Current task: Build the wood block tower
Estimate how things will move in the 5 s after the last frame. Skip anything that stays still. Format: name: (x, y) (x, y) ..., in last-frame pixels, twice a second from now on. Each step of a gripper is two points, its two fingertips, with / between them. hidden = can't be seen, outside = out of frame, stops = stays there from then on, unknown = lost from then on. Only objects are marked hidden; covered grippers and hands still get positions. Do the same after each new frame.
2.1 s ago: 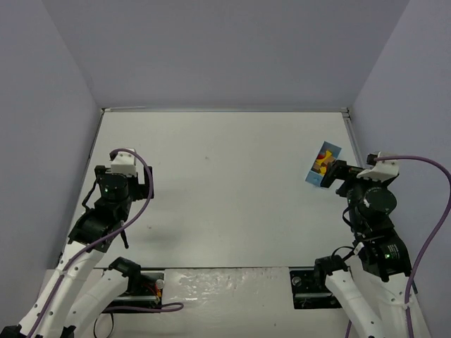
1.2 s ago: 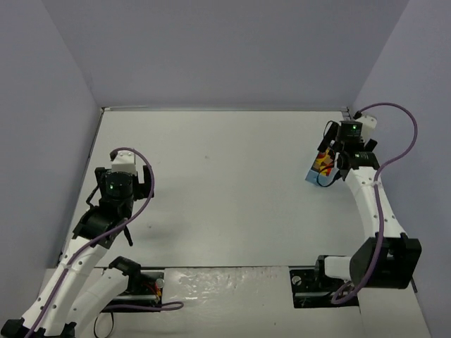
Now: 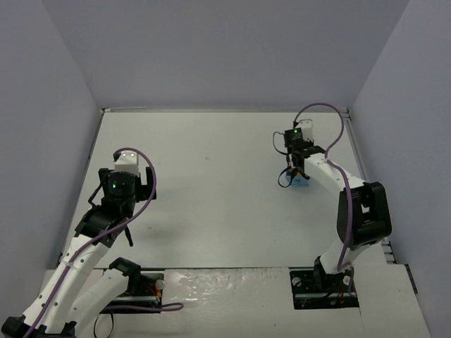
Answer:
blue open box: (297, 164) (282, 179) (276, 188) (277, 188) (278, 191) (276, 192) (269, 192) (267, 190) (265, 189) (271, 182) (279, 174)
small yellow cube: (298, 174) hidden hidden hidden hidden hidden hidden hidden (226, 220) stops
small yellow cube: hidden hidden hidden hidden hidden hidden (265, 206) (264, 211) (263, 217) stops
brown rectangular block: hidden hidden hidden hidden hidden hidden (249, 196) (237, 201) (225, 206) stops
left gripper: (104, 169)/(150, 168) (104, 169)/(150, 168) (105, 169)/(151, 168) (107, 169)/(152, 168) (110, 168)/(155, 168) (112, 168)/(156, 168) (112, 168)/(156, 168) (114, 168)/(158, 169) stops
right gripper: (290, 161)/(299, 161) (274, 173)/(282, 163) (266, 186)/(275, 176) (264, 175)/(279, 163) (264, 194)/(291, 183) (268, 194)/(283, 188) (258, 201)/(273, 189) (254, 191)/(266, 178) (250, 180)/(260, 166) (259, 175)/(270, 165) (272, 172)/(285, 166)

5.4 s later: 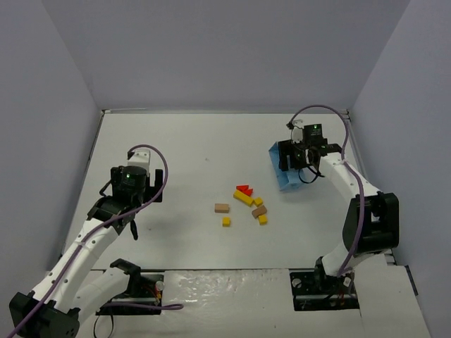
blue open box: (286, 166) (276, 168) (271, 171) (272, 173) (274, 171) (311, 139) (323, 139) stops
left gripper: (116, 168)/(159, 170) (115, 167)/(159, 169) (115, 167)/(159, 168) (115, 167)/(159, 169) (115, 167)/(159, 168) (114, 168)/(159, 170) (116, 167)/(159, 169) (132, 165)/(173, 163) (157, 170)/(197, 170) (193, 181)/(223, 181) (206, 191)/(234, 191)
right gripper: (283, 170)/(298, 168) (272, 170)/(290, 168) (266, 172)/(284, 169) (266, 174)/(280, 171) (269, 177)/(279, 173) (302, 144)/(311, 144) (309, 144)/(322, 144) (300, 137)/(315, 139) (303, 182)/(319, 187) (298, 192)/(314, 196) (297, 192)/(313, 197)

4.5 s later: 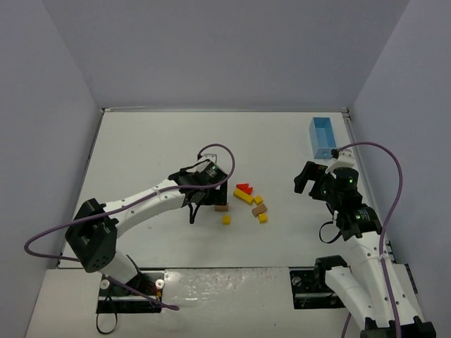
red triangular block: (242, 187) (242, 187) (242, 187) (242, 187) (242, 188) (240, 188) (212, 194) hidden hidden hidden hidden
left gripper: (193, 181)/(223, 181) (206, 191)/(234, 191) (224, 181)/(250, 182) (226, 182)/(252, 184) (228, 184)/(250, 185) (234, 186)/(247, 187) (207, 191)/(219, 194) (191, 178)/(205, 180) (192, 191)/(207, 191) (180, 184)/(209, 176) (185, 206)/(209, 199)
right gripper: (298, 192)/(314, 196) (297, 192)/(313, 197) (296, 193)/(311, 198) (294, 194)/(309, 198) (293, 195)/(308, 199) (292, 195)/(307, 199) (291, 194)/(307, 198) (290, 195)/(305, 199) (289, 196)/(304, 200) stops

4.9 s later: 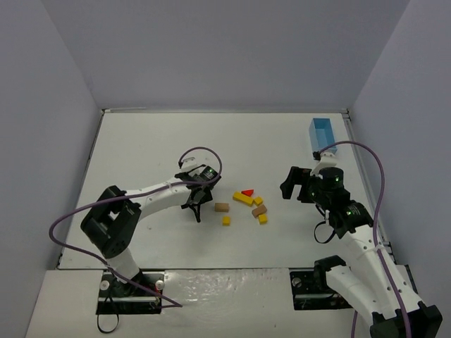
red triangular block: hidden hidden hidden (187, 188) (187, 188) (171, 183) (154, 177) hidden hidden (149, 173) (149, 173)
left gripper: (184, 206)/(209, 199) (189, 202)/(208, 198) (181, 194)/(203, 191) (173, 186)/(197, 184) (174, 186)/(197, 189) (157, 180)/(179, 184) (136, 176)/(159, 179) (133, 180)/(157, 181) (169, 197)/(195, 198) (205, 215)/(234, 215) (218, 220)/(234, 220)

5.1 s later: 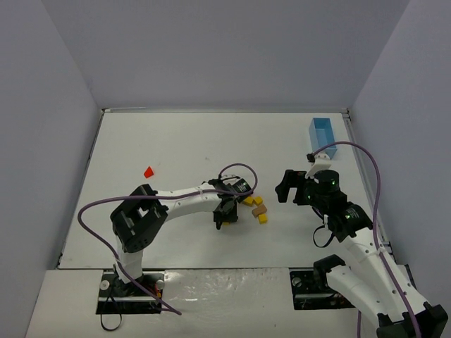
small yellow cube: (226, 220) (193, 184) (174, 173) (166, 171) stops
left gripper: (219, 220)/(233, 220) (185, 186)/(200, 182) (168, 174)/(180, 170) (161, 171)/(171, 168) (160, 172)/(171, 168) stops

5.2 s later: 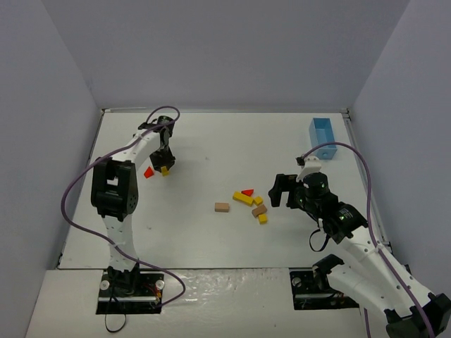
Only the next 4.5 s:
small yellow cube: (164, 171) (164, 171) (164, 171) (164, 171) (164, 171) (164, 171) (161, 170) (156, 169) stops
left gripper: (157, 170)/(171, 168) (151, 168)/(166, 165) (147, 167)/(164, 164) (157, 170)/(172, 167) (159, 170)/(170, 167) (159, 169)/(168, 167) (158, 167)/(165, 166) (154, 166)/(161, 165) (152, 165)/(161, 163) (158, 167)/(178, 166)
right gripper: (275, 206)/(290, 206) (261, 201)/(277, 200) (250, 198)/(265, 195) (259, 203)/(275, 201) (263, 207)/(278, 204) stops

